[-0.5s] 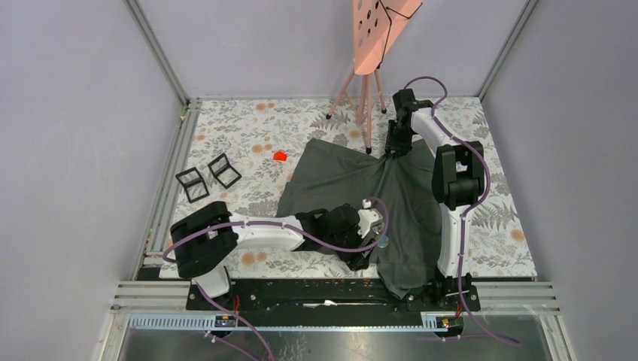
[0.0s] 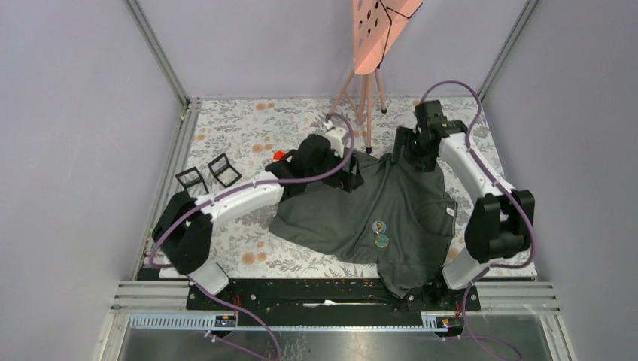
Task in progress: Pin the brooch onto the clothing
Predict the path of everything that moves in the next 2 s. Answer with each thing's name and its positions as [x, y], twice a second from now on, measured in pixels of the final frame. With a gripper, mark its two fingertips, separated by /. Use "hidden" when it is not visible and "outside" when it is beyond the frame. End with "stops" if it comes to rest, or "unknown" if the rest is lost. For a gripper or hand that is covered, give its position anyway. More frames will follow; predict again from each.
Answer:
robot's left gripper: [342, 173]/[363, 182] [320, 173]/[340, 170] [308, 163]/[327, 158] [298, 151]/[321, 147] [216, 119]/[248, 112]
robot's right gripper: [392, 165]/[414, 170] [417, 193]/[435, 202] [428, 196]/[444, 206] [432, 183]/[451, 193] [444, 162]/[466, 169]

